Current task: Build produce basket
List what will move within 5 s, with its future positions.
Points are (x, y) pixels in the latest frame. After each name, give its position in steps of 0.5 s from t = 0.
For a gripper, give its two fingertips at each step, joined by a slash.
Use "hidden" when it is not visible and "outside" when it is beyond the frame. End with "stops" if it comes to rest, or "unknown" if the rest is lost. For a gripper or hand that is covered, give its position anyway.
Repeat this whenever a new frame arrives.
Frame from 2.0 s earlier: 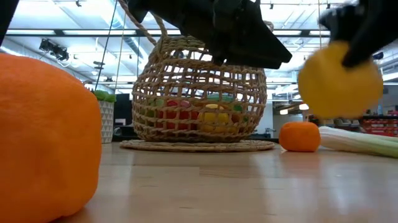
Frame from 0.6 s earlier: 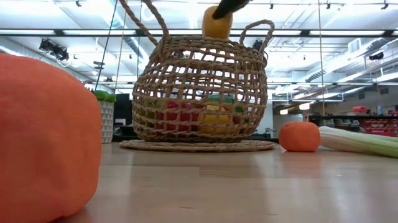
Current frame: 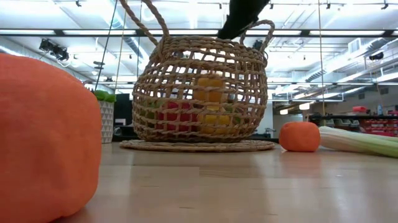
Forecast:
orange: (300, 136) (300, 136) (300, 136) (300, 136) (300, 136) (300, 136) (300, 136) (300, 136) (292, 137) (287, 137) (288, 137)
robot's right gripper: (217, 40)/(216, 43) (250, 4)/(244, 20) (327, 95)/(314, 91) (331, 123)/(312, 114) (321, 121)/(304, 109) (317, 87)/(305, 83) (310, 100)/(301, 98) (302, 115)/(296, 115) (297, 128)/(292, 126) (290, 135)/(286, 132) (292, 136)/(288, 134)

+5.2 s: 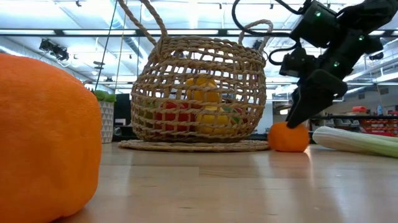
orange: (289, 137) (303, 117) (280, 32) (238, 8) (224, 48) (239, 108) stops
robot's left gripper: outside outside outside outside outside outside outside outside outside outside (20, 5)/outside
robot's right gripper: (294, 136)/(290, 134) (324, 126)/(310, 132) (287, 0)/(272, 20) outside (222, 32)/(226, 35) (220, 36)/(226, 42) outside/(236, 15) (349, 8)/(323, 48) (361, 79)/(331, 90) (365, 99)/(325, 104) (358, 93)/(319, 100)

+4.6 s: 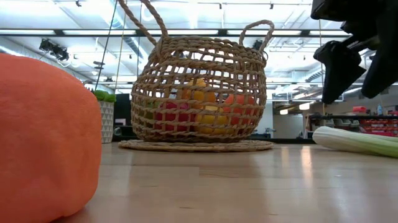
orange: (40, 139) (40, 139) (40, 139) (40, 138) (47, 139) (60, 135) hidden hidden (204, 31) (199, 37) (200, 44)
robot's left gripper: outside (18, 13)/outside (61, 117)/outside (65, 166)/outside (89, 183)/outside (106, 177)/(76, 183) outside outside (200, 37)/(217, 35) (195, 42)/(211, 43) (196, 50)/(210, 54)
robot's right gripper: (365, 98)/(325, 104) (363, 92)/(321, 101) (363, 93)/(323, 101) (361, 93)/(324, 101) (362, 93)/(324, 101) (362, 93)/(324, 101) (377, 96)/(335, 105) (375, 96)/(334, 104) (372, 96)/(331, 104) (370, 95)/(329, 103) (368, 92)/(327, 100)

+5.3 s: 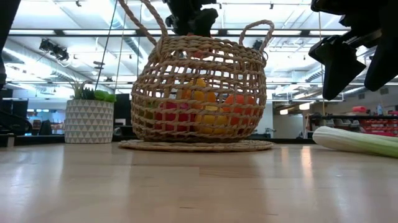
orange: (198, 45) (195, 47) (199, 41) (204, 35) (207, 32) (211, 37) (185, 104) stops
robot's left gripper: (195, 50)/(209, 55) (194, 50)/(204, 57) (199, 46)/(198, 57) (205, 42)/(207, 52) (210, 37)/(215, 45) (216, 26)/(222, 34) (209, 31)/(213, 42) (204, 16)/(211, 27) outside (259, 3)/outside (307, 14)/outside
robot's right gripper: (368, 91)/(326, 100) (348, 84)/(314, 92) (268, 7)/(257, 14) (229, 13)/(228, 11) (217, 25)/(219, 23) (219, 45)/(225, 41) (223, 49)/(228, 46) (240, 38)/(241, 39) outside/(275, 14) outside outside

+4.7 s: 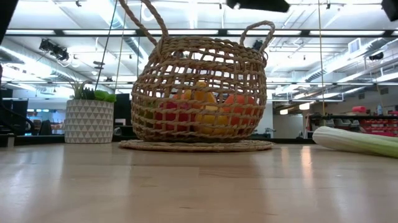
celery bunch: (371, 143) (371, 143) (371, 143) (370, 143) (363, 143) (353, 143) (347, 142) (341, 139) (332, 110) (322, 64) (348, 12)
robot's left gripper: (288, 15)/outside (309, 10)/outside (313, 3)/outside (312, 4)/outside (312, 4)/outside (312, 5)/outside (310, 6)/outside outside outside outside outside
robot's right gripper: outside outside outside outside outside outside/(392, 154) outside/(397, 157) outside outside outside outside/(351, 9)

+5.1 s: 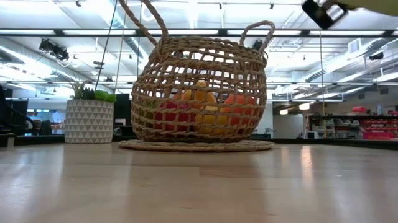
celery bunch: (354, 1) (306, 13) (266, 25) (257, 32) (254, 33) (252, 26) (251, 23) (248, 22) (238, 24) (231, 31) (220, 43)
robot's right gripper: outside/(330, 2) (283, 18)/(280, 22) (259, 31)/(259, 35) (251, 37)/(253, 41) (249, 38)/(250, 42) (252, 27)/(253, 32) (260, 31)/(261, 36) (247, 17)/(248, 24) (239, 14)/(241, 25) (236, 11)/(240, 30) outside/(242, 11)

